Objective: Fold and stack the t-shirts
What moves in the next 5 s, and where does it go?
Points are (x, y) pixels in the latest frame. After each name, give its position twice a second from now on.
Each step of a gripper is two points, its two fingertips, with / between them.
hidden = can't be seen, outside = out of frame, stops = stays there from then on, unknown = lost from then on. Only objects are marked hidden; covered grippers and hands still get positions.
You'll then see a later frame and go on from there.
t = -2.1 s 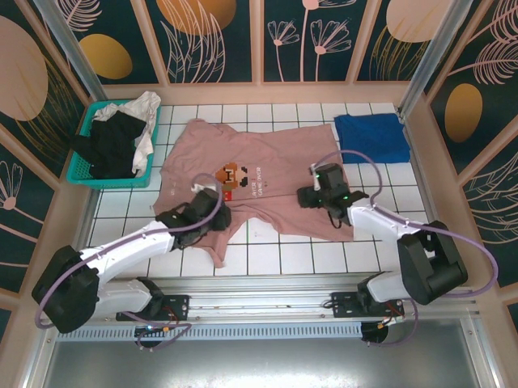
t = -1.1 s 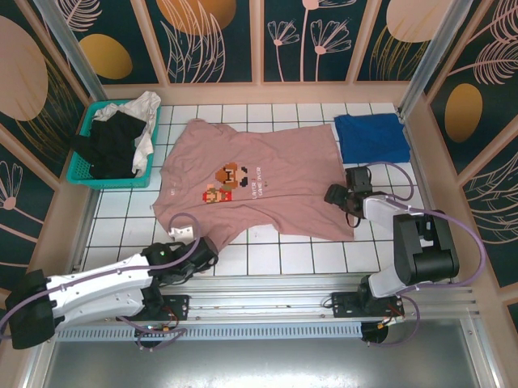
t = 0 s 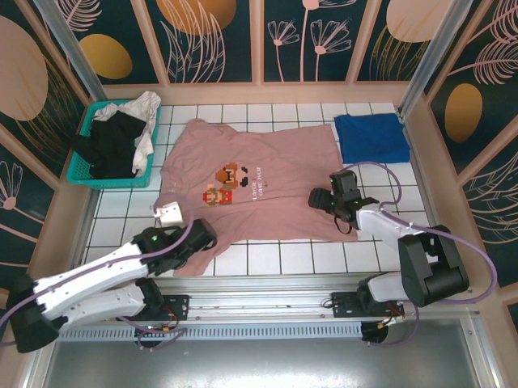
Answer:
robot's left gripper: (176, 229)/(197, 221) (191, 163)/(210, 155) (192, 112)/(207, 106) (197, 114)/(198, 114) (201, 112)/(201, 112) (199, 143)/(209, 138) (196, 138)/(208, 134) (208, 151)/(208, 151) (200, 171)/(216, 167) (210, 162)/(220, 160) (213, 155)/(218, 154)
robot's right gripper: (315, 196)/(336, 200) (324, 206)/(344, 212) (325, 198)/(345, 204) (321, 195)/(340, 200) (319, 191)/(339, 196) (311, 186)/(330, 189) (311, 185)/(330, 189) (311, 186)/(330, 189) (310, 189)/(329, 192) stops

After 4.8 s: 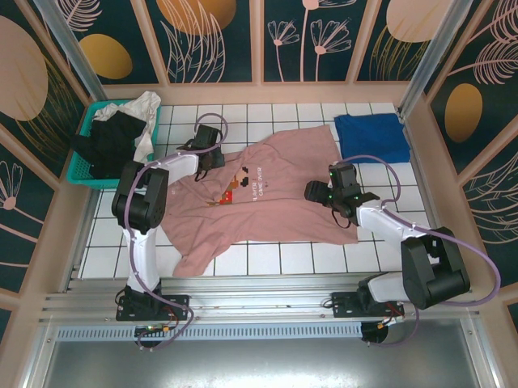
pink printed t-shirt: (255, 199) (255, 199) (255, 199) (253, 191) (252, 187) (252, 188) (252, 188) (252, 188) (252, 186) (251, 182) (251, 179)
robot's left gripper: (213, 153)/(218, 152) (213, 156)/(220, 155) (216, 151)/(216, 151) (212, 95)/(213, 95) (190, 95)/(215, 97) (172, 152)/(200, 146) (186, 240)/(207, 232) (174, 277)/(188, 272) (185, 272)/(193, 268) (190, 259)/(190, 259) (182, 233)/(182, 233)
robot's right gripper: (310, 188)/(329, 191) (311, 190)/(330, 193) (310, 189)/(330, 192) (310, 190)/(329, 193) (307, 188)/(326, 191) (326, 191)/(345, 196) (342, 210)/(363, 226) (343, 219)/(362, 237) (341, 218)/(359, 234) (344, 222)/(354, 232) (354, 219)/(354, 219)

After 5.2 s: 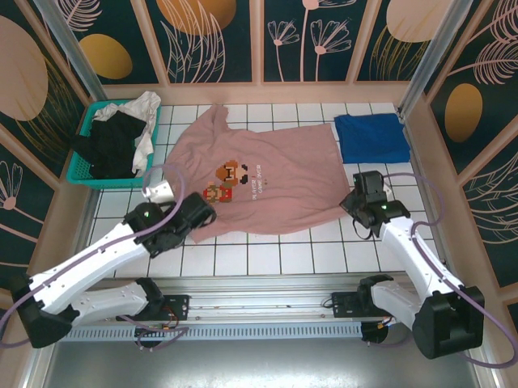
pink printed t-shirt: (251, 178) (251, 168) (251, 167) (251, 167) (251, 166) (250, 164) (249, 165) (248, 167) (247, 176) (247, 188) (247, 188)
robot's left gripper: (177, 208)/(178, 208) (182, 154)/(182, 154) (180, 153)/(180, 153) (186, 150)/(186, 150) (181, 147)/(194, 144) (180, 175)/(202, 168) (181, 187)/(202, 179) (177, 191)/(200, 181) (174, 195)/(197, 185) (170, 206)/(194, 195) (171, 196)/(195, 186)
robot's right gripper: (354, 202)/(354, 203) (344, 171)/(344, 172) (344, 168)/(344, 168) (342, 172)/(342, 172) (347, 166)/(352, 168) (313, 178)/(327, 182) (326, 187)/(340, 193) (312, 173)/(325, 177) (319, 188)/(332, 194) (334, 192)/(345, 197) (339, 195)/(349, 198)

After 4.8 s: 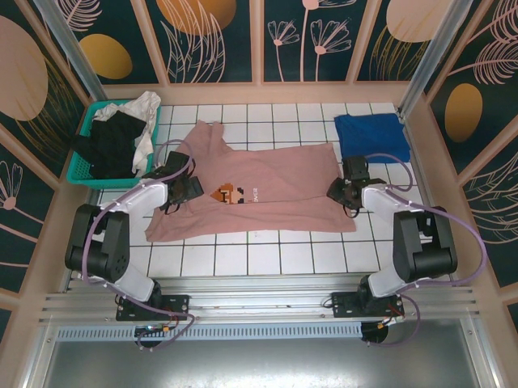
robot's right gripper: (334, 190)/(345, 195) (339, 197)/(348, 200) (343, 199)/(349, 201) (344, 196)/(350, 197) (346, 197)/(347, 197) (349, 193)/(350, 193) (340, 197)/(349, 199) (342, 199)/(349, 200) (344, 199)/(347, 199) stops

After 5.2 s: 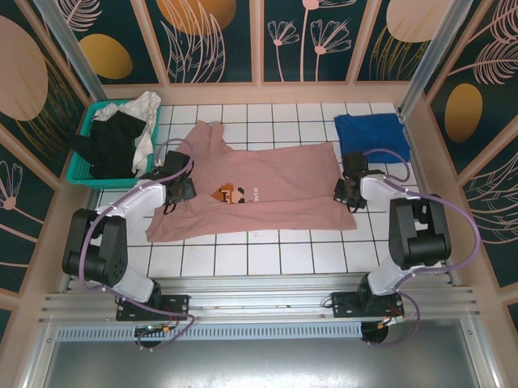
robot's left gripper: (170, 190)/(187, 184) (193, 200)/(204, 196) (205, 200)/(209, 199) (200, 194)/(208, 191) (197, 205)/(207, 201) (200, 199)/(205, 197) (205, 187)/(205, 187) (220, 171)/(220, 171) (222, 164)/(234, 162) (196, 205)/(213, 198) (186, 211)/(205, 204)
robot's right gripper: (345, 196)/(348, 197) (344, 188)/(355, 191) (344, 190)/(354, 193) (342, 188)/(352, 191) (339, 189)/(349, 192) (339, 190)/(348, 193) (338, 190)/(348, 193) (336, 189)/(346, 192) (303, 177)/(313, 178) (309, 200)/(320, 202) (325, 214)/(337, 218)

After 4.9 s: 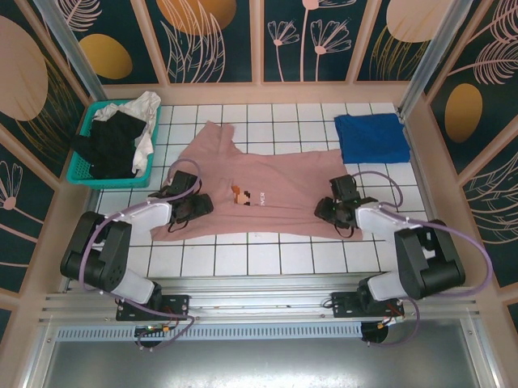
pink printed t-shirt: (254, 191) (240, 200) (240, 200) (240, 200) (240, 199) (241, 203) (241, 212) (241, 213) stops
robot's left gripper: (190, 208)/(208, 200) (182, 174)/(207, 165) (193, 121)/(211, 115) (198, 126)/(204, 124) (200, 122)/(200, 122) (181, 120)/(182, 120) (160, 172)/(160, 172) (156, 186)/(157, 186) (157, 190)/(157, 190) (154, 188)/(155, 188) (153, 198)/(153, 198)
robot's right gripper: (321, 209)/(333, 213) (327, 178)/(340, 182) (325, 158)/(337, 161) (325, 158)/(337, 160) (329, 155)/(330, 155) (333, 156)/(334, 156) (341, 185)/(343, 185) (341, 190)/(349, 193) (333, 194)/(339, 196) (344, 188)/(344, 188) (342, 209)/(342, 209)

